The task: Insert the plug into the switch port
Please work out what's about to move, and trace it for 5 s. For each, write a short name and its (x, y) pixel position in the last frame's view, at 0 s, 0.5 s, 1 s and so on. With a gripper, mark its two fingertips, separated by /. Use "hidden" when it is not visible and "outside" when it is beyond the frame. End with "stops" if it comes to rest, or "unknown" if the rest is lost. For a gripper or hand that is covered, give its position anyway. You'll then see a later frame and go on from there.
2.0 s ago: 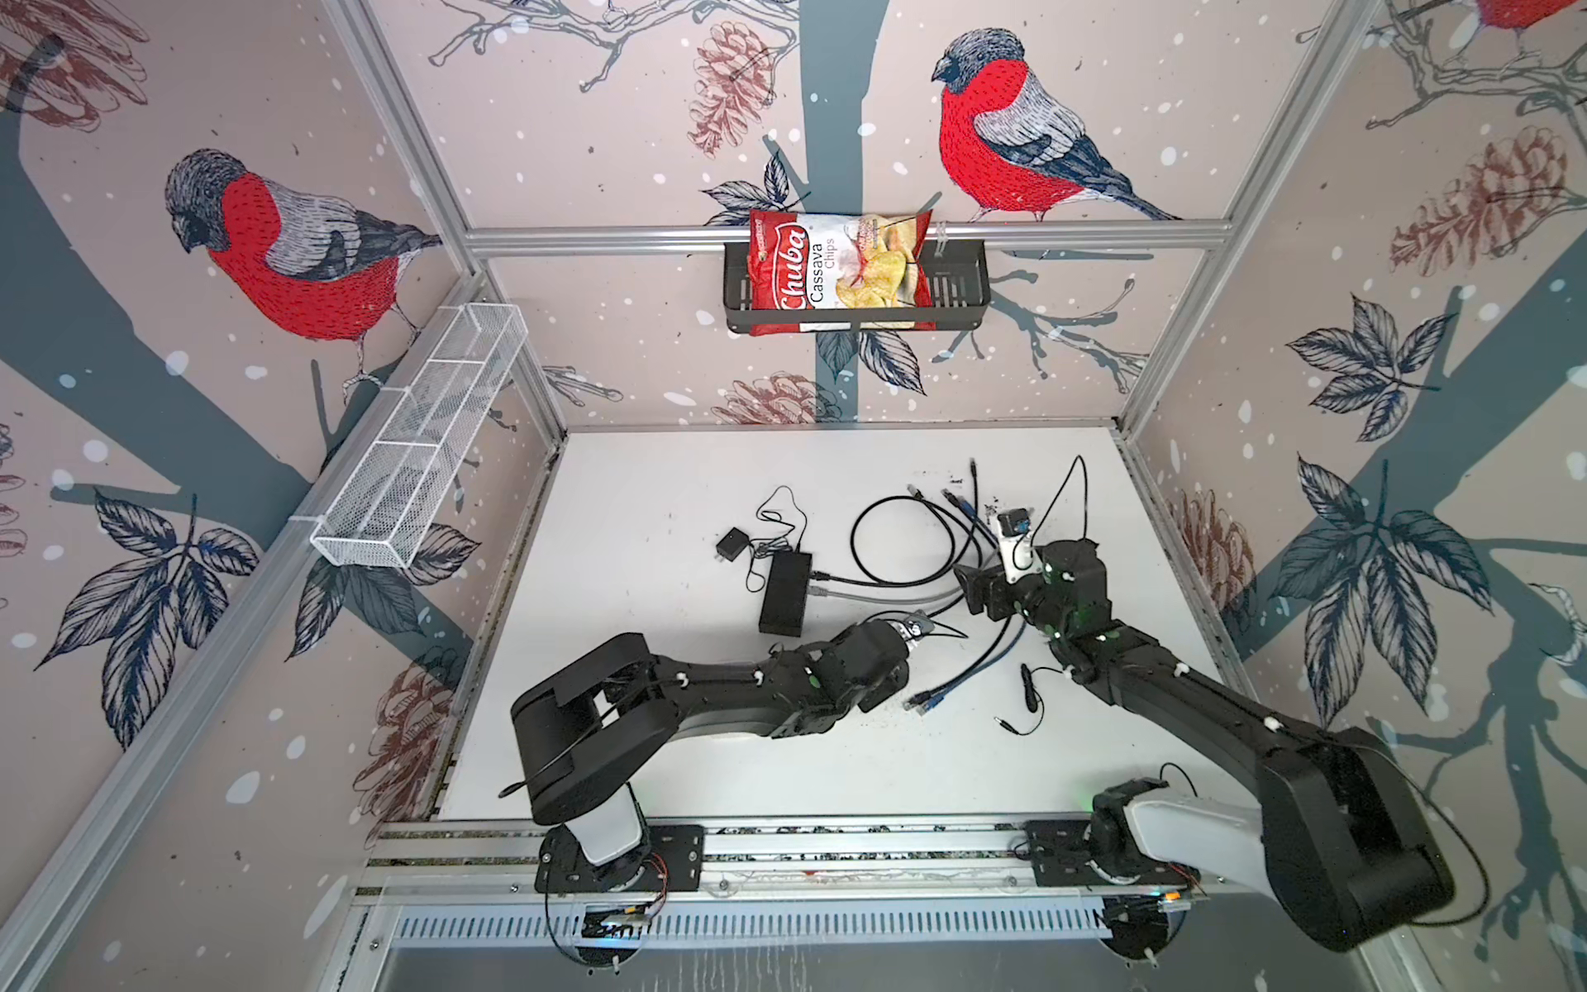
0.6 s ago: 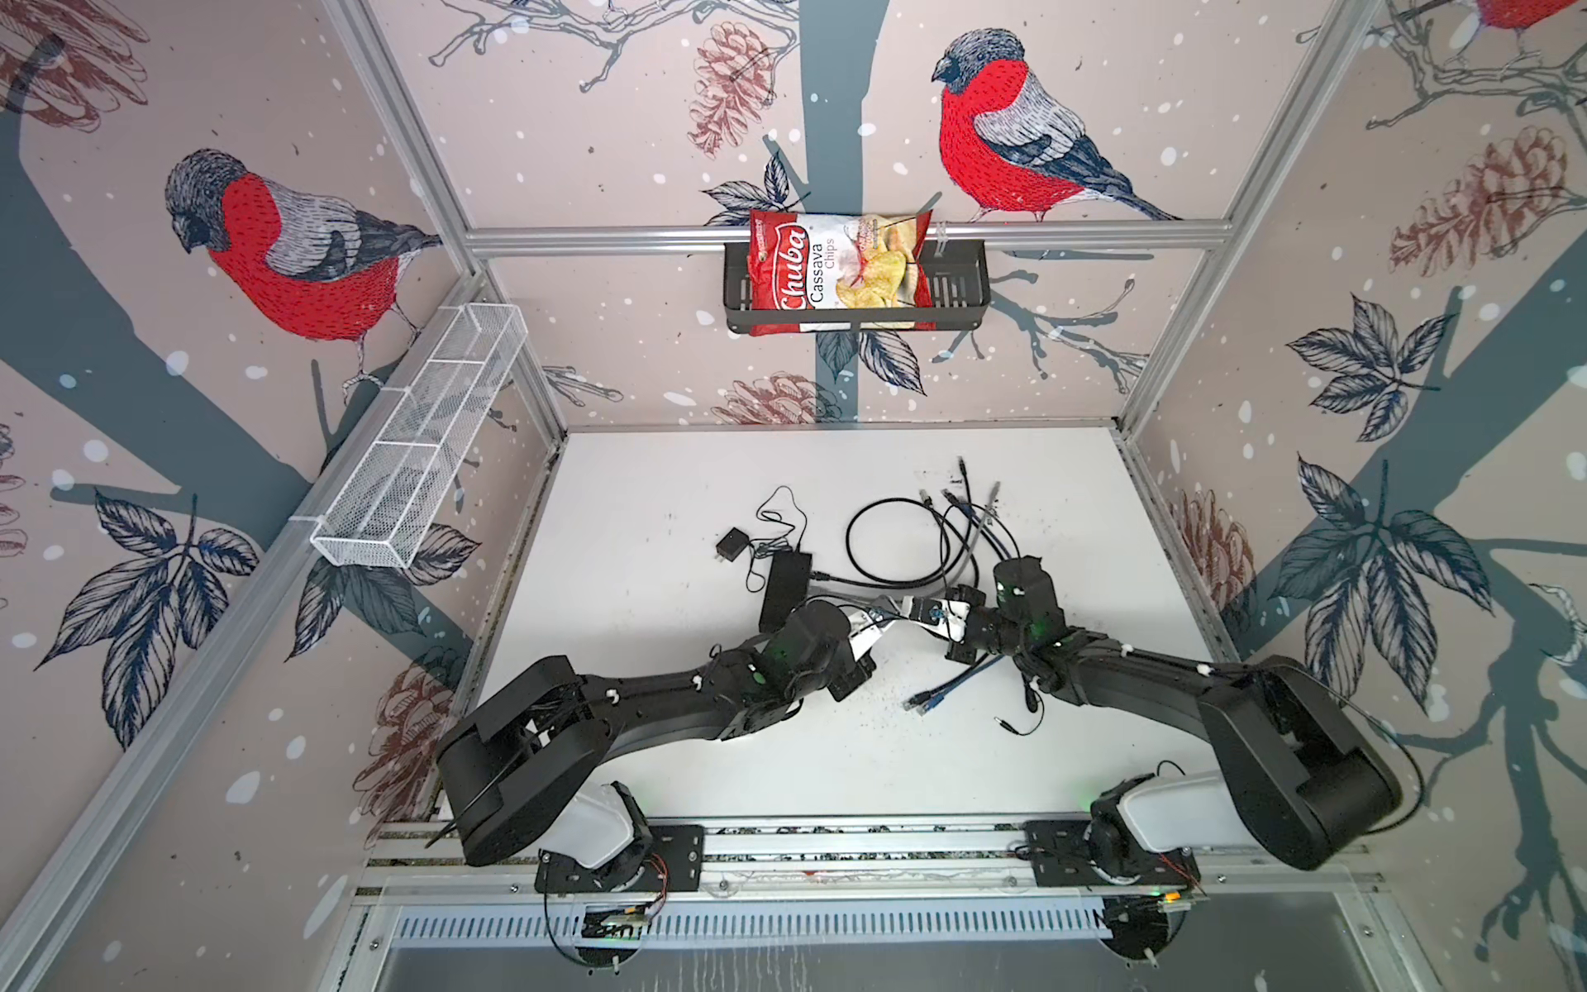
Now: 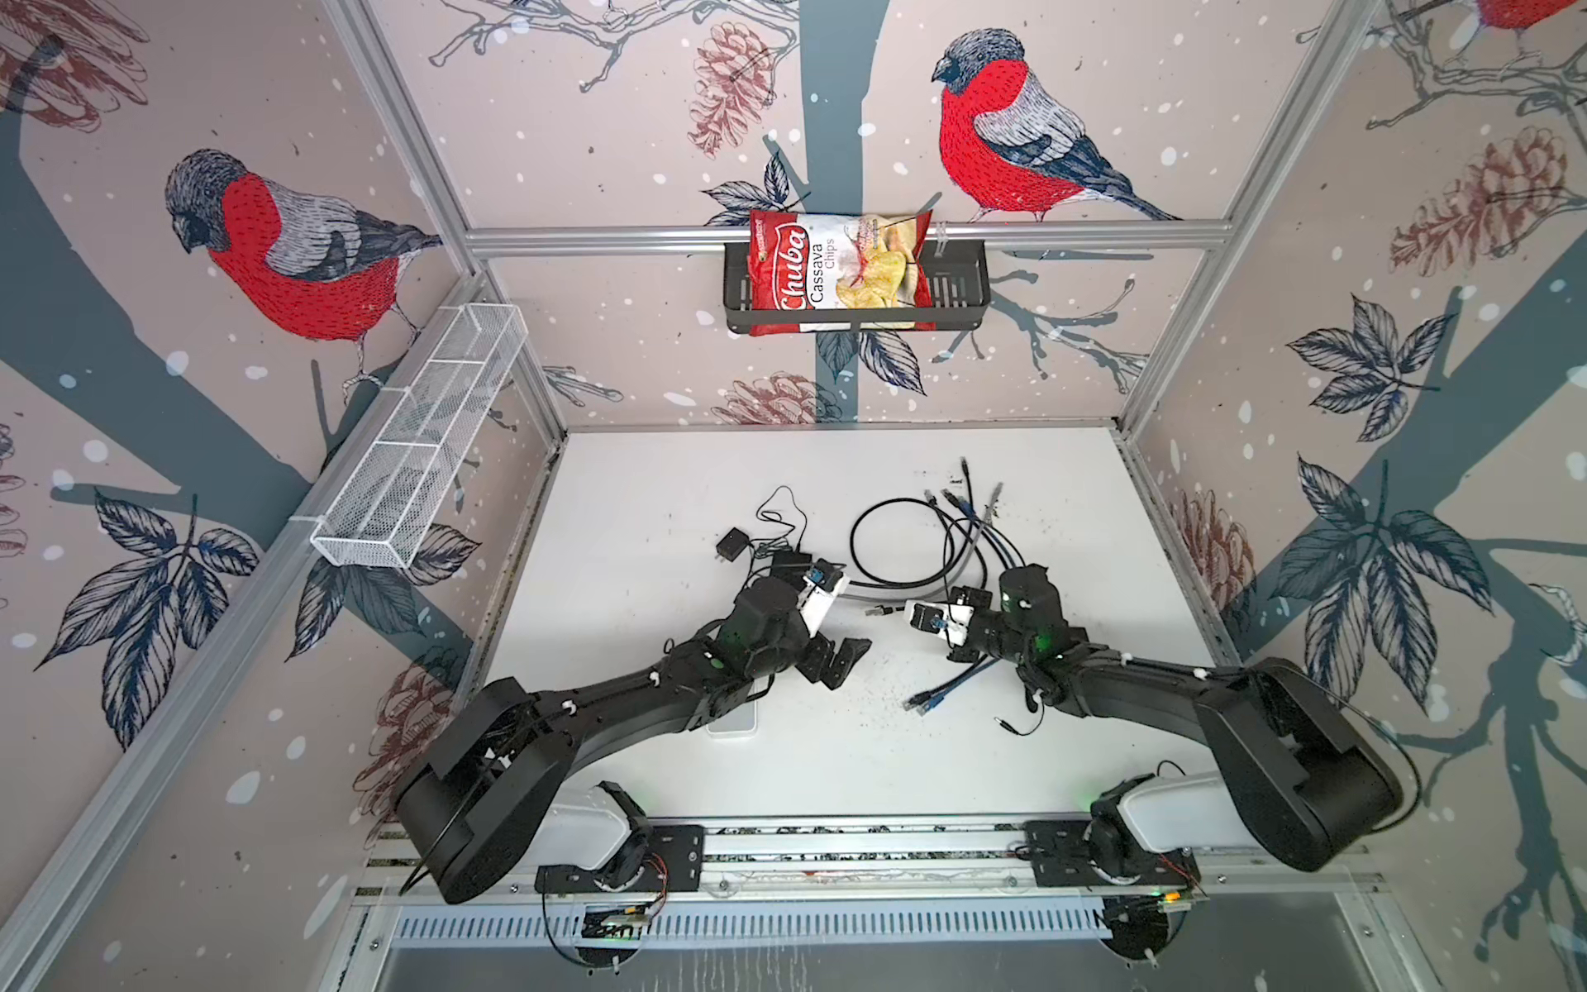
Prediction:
robot's left gripper: (823, 605)/(867, 642) (835, 600)/(868, 617) (864, 604)/(878, 609) (873, 609)/(876, 610) (866, 605)/(869, 607) (861, 637)/(864, 642) (852, 647)/(855, 653) (855, 641)/(858, 647) (857, 643)/(859, 649) (853, 643)/(855, 649) (804, 599)/(847, 648)
robot's right gripper: (915, 609)/(916, 606) (915, 603)/(915, 600) (914, 601)/(915, 598) (916, 600)/(916, 598) (911, 594)/(915, 579) (900, 619)/(901, 602) (895, 634)/(893, 616) (885, 645)/(881, 625) (877, 645)/(873, 628) (870, 645)/(869, 641) (865, 625)/(865, 621)

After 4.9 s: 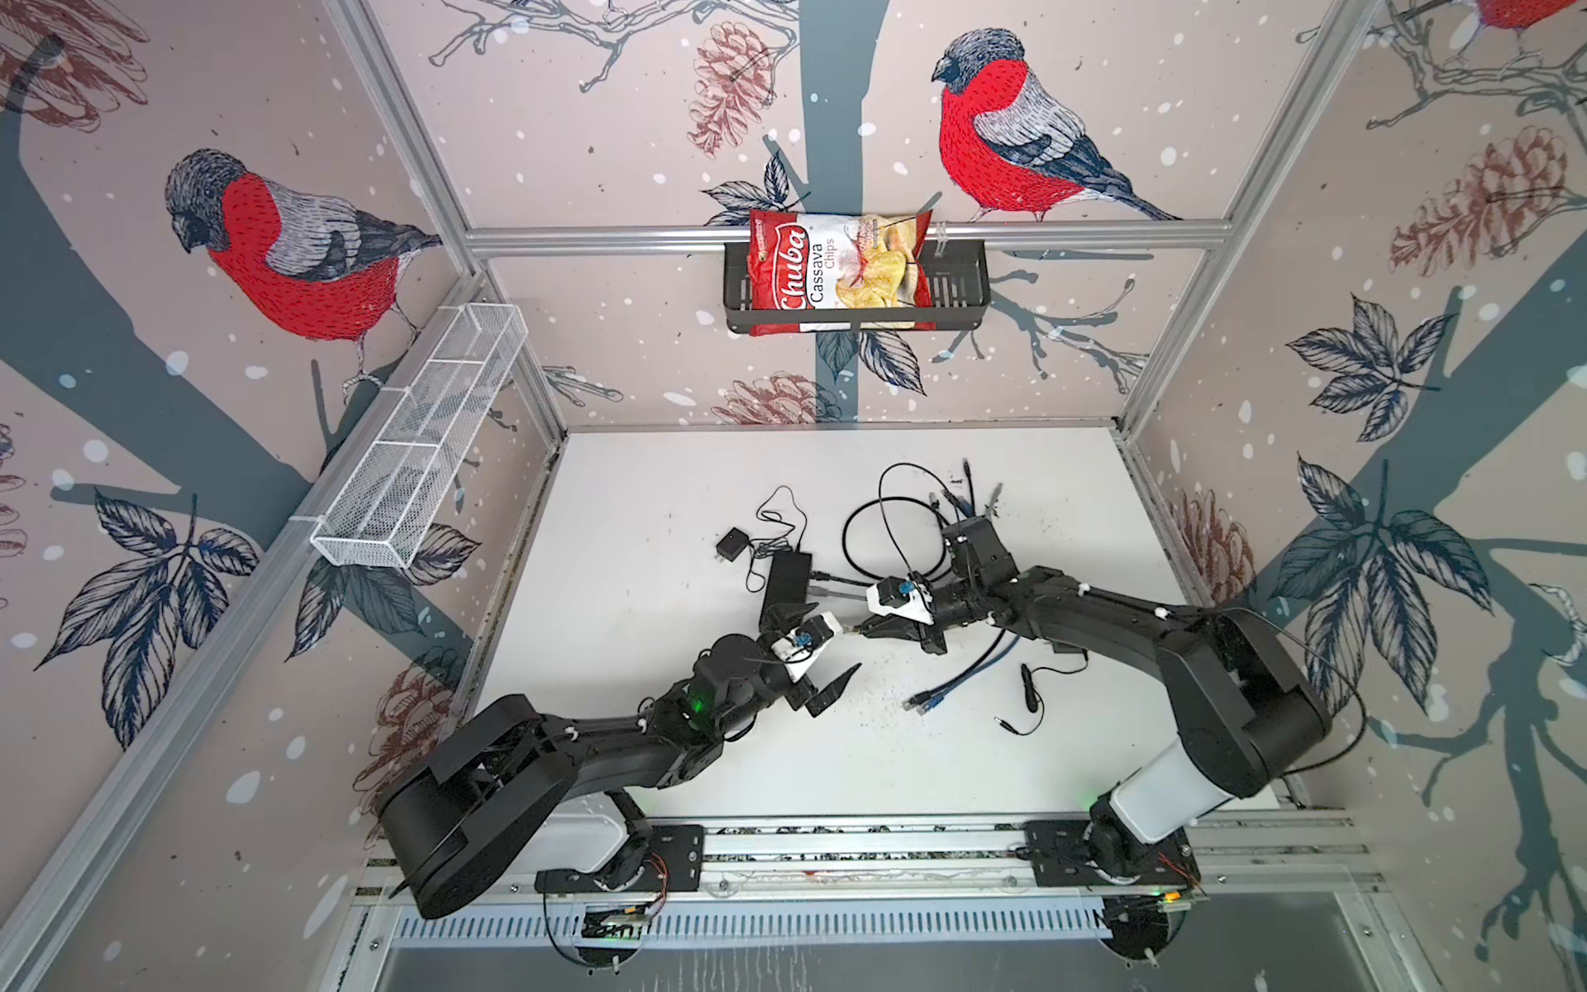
robot's left gripper: (816, 606)/(855, 661) (747, 582)/(801, 599) (750, 587)/(799, 591) (762, 591)/(796, 591) (770, 600)/(798, 599) stops
robot's right gripper: (866, 633)/(866, 628) (860, 623)/(861, 618) (837, 623)/(839, 619) (829, 631)/(831, 627) (825, 634)/(826, 630) stops

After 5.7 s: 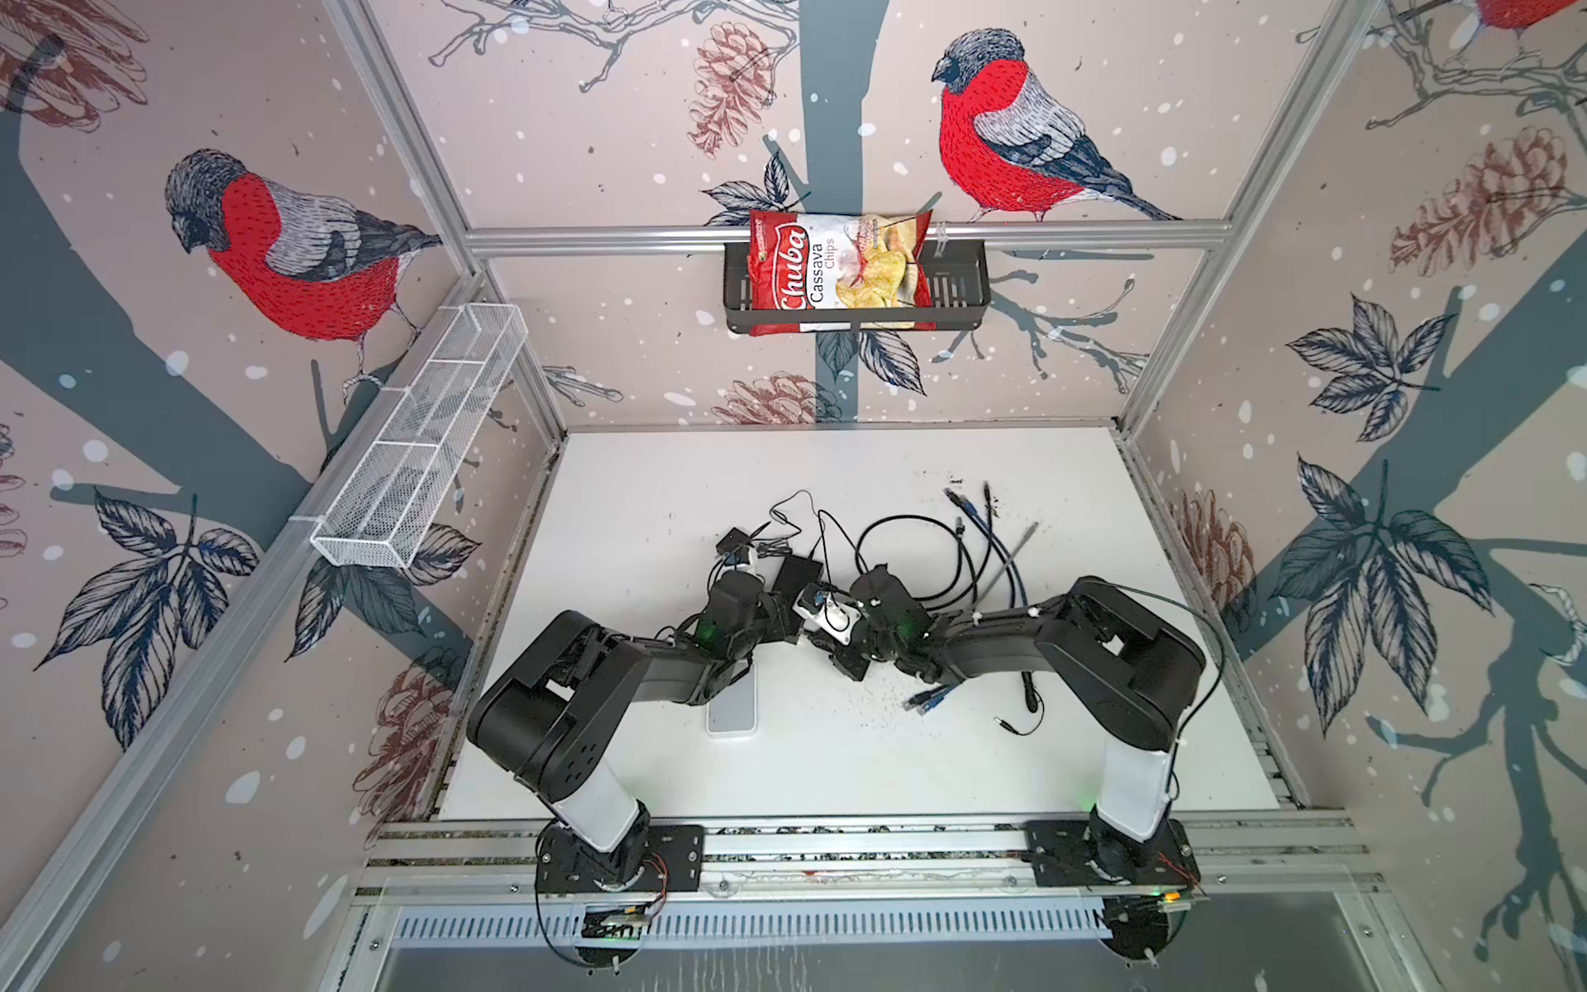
black network switch: (789, 598) (789, 594) (784, 589) (775, 582) (764, 571) (760, 563) stops
black ethernet cable: (940, 585) (940, 585) (938, 583) (929, 576) (918, 563) (910, 555) stops
looped black ethernet cable: (908, 558) (908, 558) (906, 556) (900, 547) (891, 532) (885, 523) stops
gray ethernet cable: (937, 595) (937, 595) (935, 594) (928, 587) (918, 577) (913, 570) stops
robot's left gripper: (769, 605)/(792, 602) (773, 600)/(794, 598) (772, 596)/(794, 594) (764, 596)/(789, 594) (743, 598)/(770, 594) (735, 607)/(766, 602) (708, 585)/(762, 575) (679, 595)/(736, 581) (687, 646)/(743, 629) (721, 662)/(777, 656) (762, 627)/(817, 636)
robot's right gripper: (812, 642)/(814, 638) (810, 636)/(811, 632) (807, 632)/(809, 627) (804, 630)/(805, 625) (796, 602)/(796, 597) (785, 592)/(788, 577) (799, 579)/(821, 529) (855, 523)/(901, 493) (955, 499)/(1009, 511) (1012, 556)/(1066, 584) (1024, 643)/(1058, 667)

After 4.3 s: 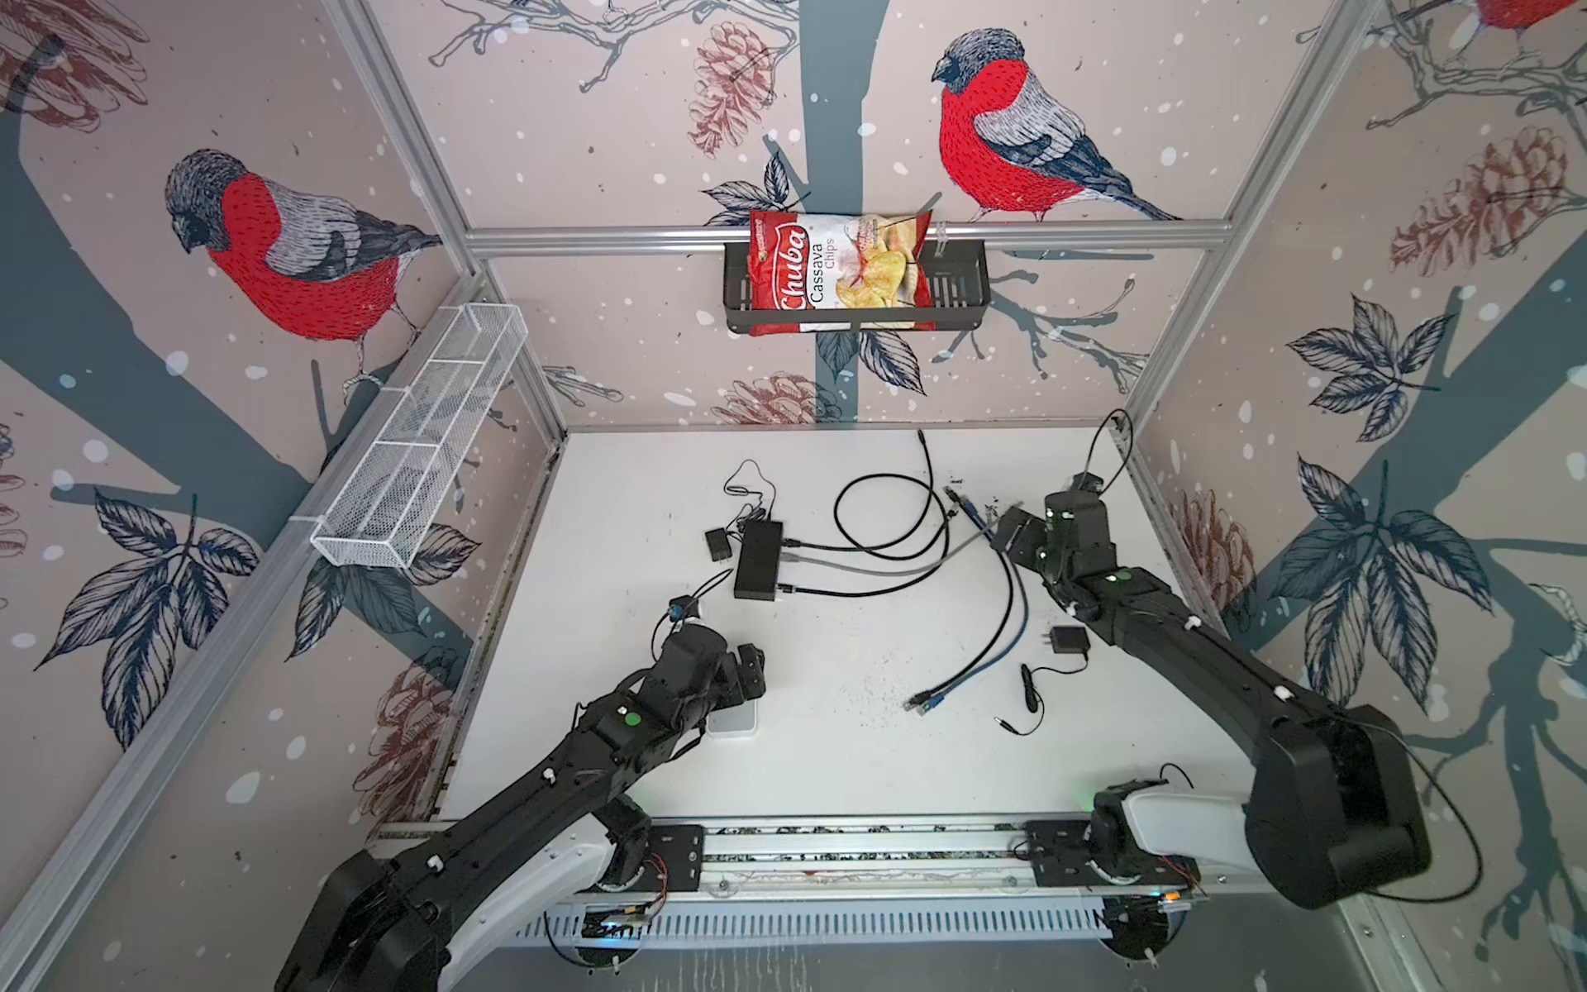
black power adapter with bundled cord: (1049, 670) (1049, 670) (1049, 670) (1041, 660) (1007, 621) (979, 601) (962, 593) stops
robot's left gripper: (704, 669)/(759, 655) (746, 640)/(802, 645) (777, 611)/(831, 626) (792, 601)/(845, 621) (808, 575)/(858, 605) (837, 580)/(877, 621) (875, 588)/(901, 641) (894, 593)/(908, 627) (913, 609)/(913, 610) (902, 587)/(903, 589) (903, 549)/(905, 550)
robot's right gripper: (1005, 521)/(1060, 546) (1027, 619)/(1065, 644) (1011, 671)/(1046, 695) (1029, 675)/(1031, 677) (993, 603)/(995, 604) (949, 587)/(951, 588) (922, 573)/(925, 573) (915, 580)/(917, 580) (916, 577)/(918, 577) (921, 563)/(939, 564) (929, 574)/(942, 574)

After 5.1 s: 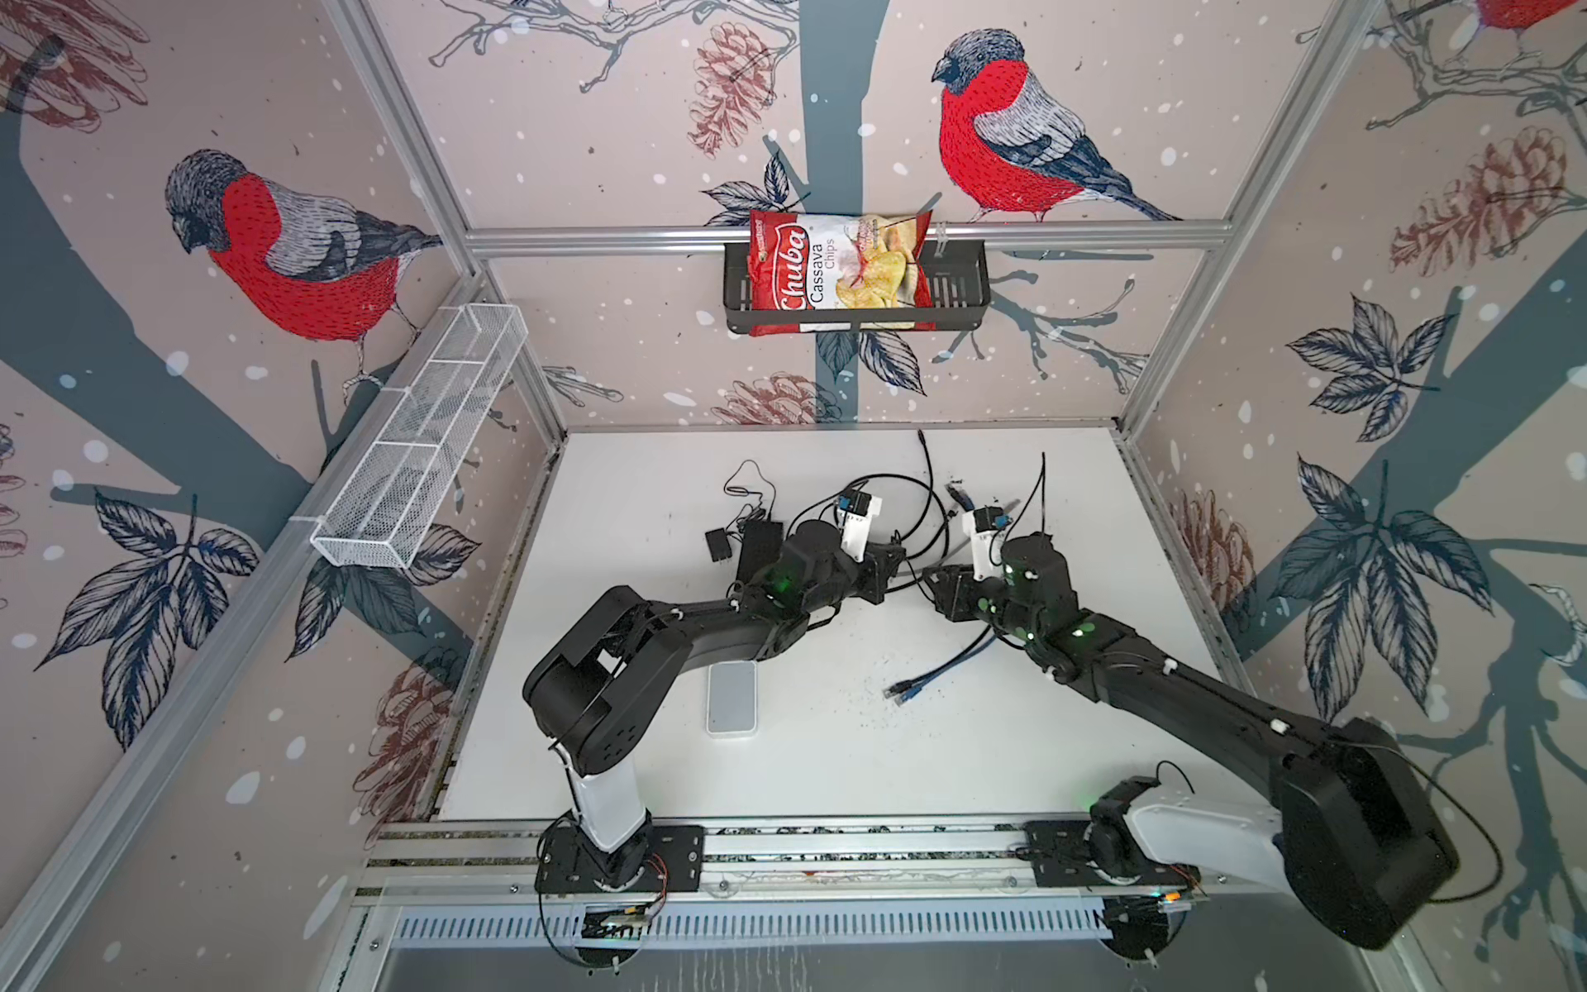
robot's right gripper: (924, 571)/(936, 571) (897, 566)/(908, 565) (896, 568)/(906, 567) (890, 573)/(898, 572) (882, 572)/(890, 571) stops

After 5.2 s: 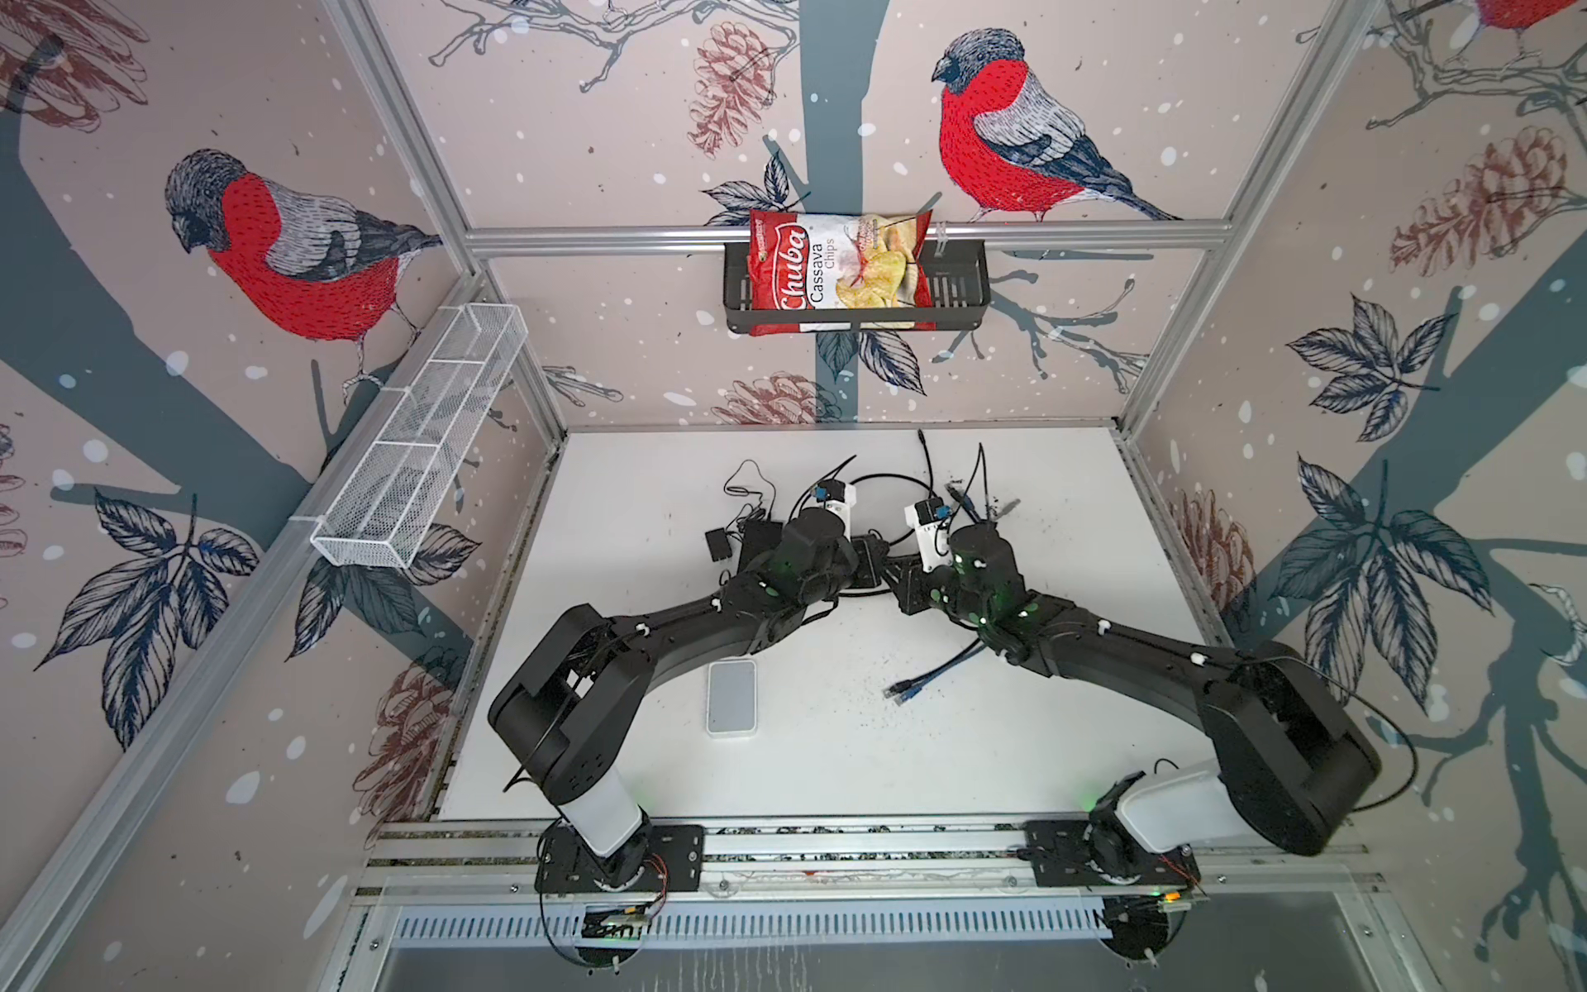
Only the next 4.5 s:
robot's left gripper: (887, 547)/(888, 547) (891, 551)/(893, 551) (870, 560)/(890, 566) (865, 588)/(879, 598) (890, 600)/(897, 608) (890, 594)/(893, 597) stops

